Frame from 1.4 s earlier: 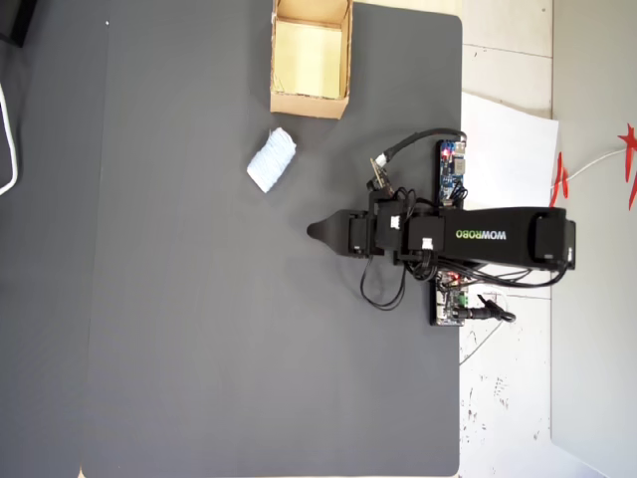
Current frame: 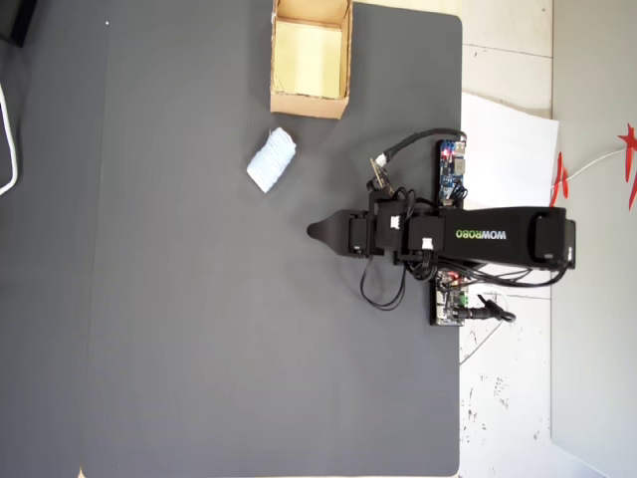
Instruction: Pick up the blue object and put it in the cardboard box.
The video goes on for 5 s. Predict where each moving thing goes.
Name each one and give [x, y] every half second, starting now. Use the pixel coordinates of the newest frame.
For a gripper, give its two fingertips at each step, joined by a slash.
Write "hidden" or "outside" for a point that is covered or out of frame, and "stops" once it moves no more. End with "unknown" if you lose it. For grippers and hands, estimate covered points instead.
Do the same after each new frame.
light blue thread spool: [272, 159] [272, 159] [272, 159] [272, 159] [272, 159] [271, 159] [268, 157] [273, 139] [301, 75] [304, 49] [314, 53]
gripper: [313, 233]/[304, 226] [313, 230]/[304, 224] [308, 209]/[301, 211] [293, 196]/[280, 198] [276, 175]/[258, 172] [265, 160]/[244, 153] [250, 142]/[239, 137] [249, 125]/[245, 117] [289, 47]/[286, 38] [313, 41]/[305, 20] [300, 83]/[300, 67]

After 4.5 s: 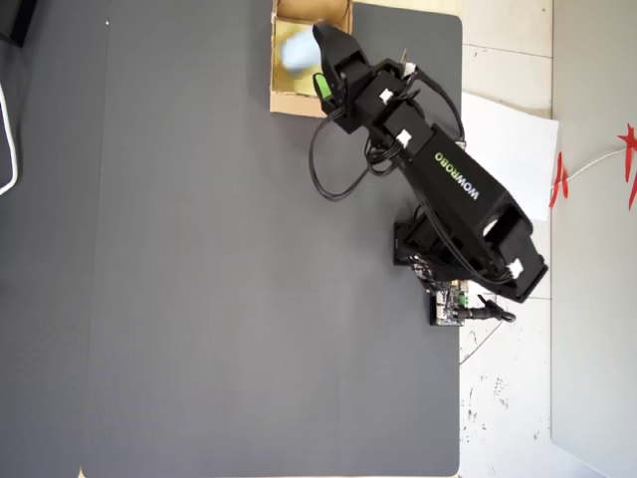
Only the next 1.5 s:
light blue thread spool: [304, 49] [314, 53] stops
gripper: [313, 41]/[305, 20] [300, 83]/[300, 67] [293, 186]/[291, 178] [306, 234]/[299, 231]

